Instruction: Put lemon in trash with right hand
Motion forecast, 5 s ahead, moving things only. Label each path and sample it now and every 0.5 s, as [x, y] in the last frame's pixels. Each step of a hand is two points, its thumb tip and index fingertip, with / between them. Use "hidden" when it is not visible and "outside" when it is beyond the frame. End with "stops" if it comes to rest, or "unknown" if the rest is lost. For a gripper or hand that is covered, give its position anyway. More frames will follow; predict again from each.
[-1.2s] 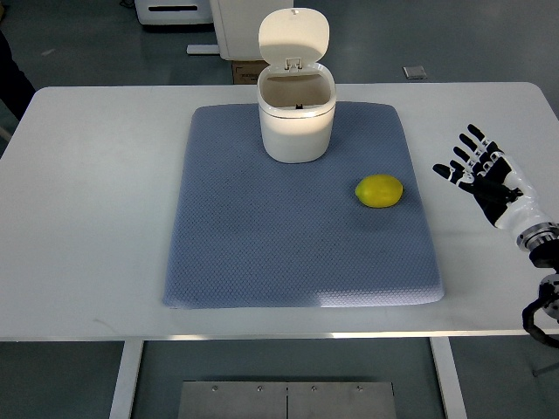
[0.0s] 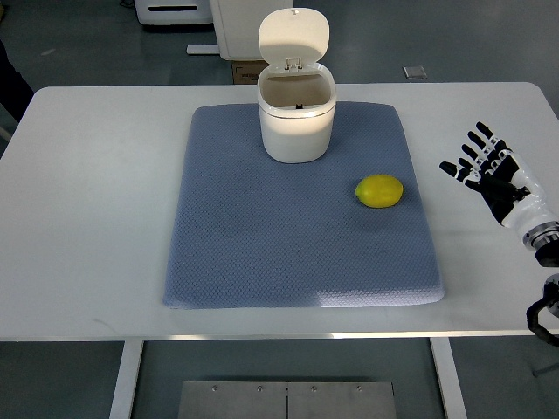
yellow lemon: [379, 191] [379, 191] [380, 191] [380, 191] [379, 191] [379, 191] [378, 191] [389, 176] [430, 130] [424, 82] [373, 63]
black and white robot hand: [441, 165]/[479, 124] [423, 164]/[453, 110] [405, 163]/[428, 96] [374, 200]/[373, 124] [366, 212]/[358, 142] [371, 213]/[360, 155] [373, 210]/[363, 167] [383, 194]/[377, 159] [419, 148]/[420, 112] [412, 100]/[416, 63] [361, 82]/[366, 44]

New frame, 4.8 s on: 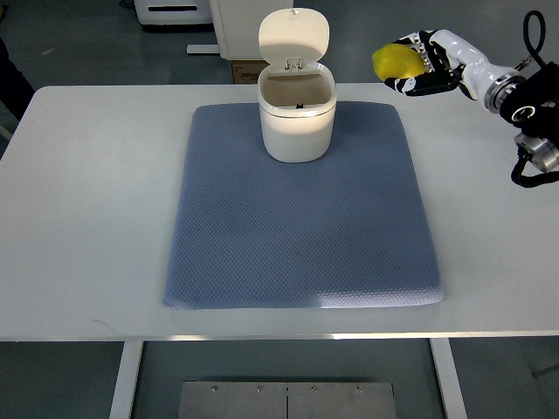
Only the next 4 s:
yellow lemon: [398, 63] [333, 64] [290, 65] [291, 67] [285, 101] [286, 109] [281, 110] [284, 109] [287, 108]
black and white robot hand: [386, 82]/[391, 44] [321, 83]/[326, 44] [279, 85]/[284, 46] [280, 86]/[286, 47] [284, 96]/[287, 43] [296, 98]/[304, 31] [365, 103]/[380, 28] [446, 91]/[490, 39] [439, 100]/[483, 80]

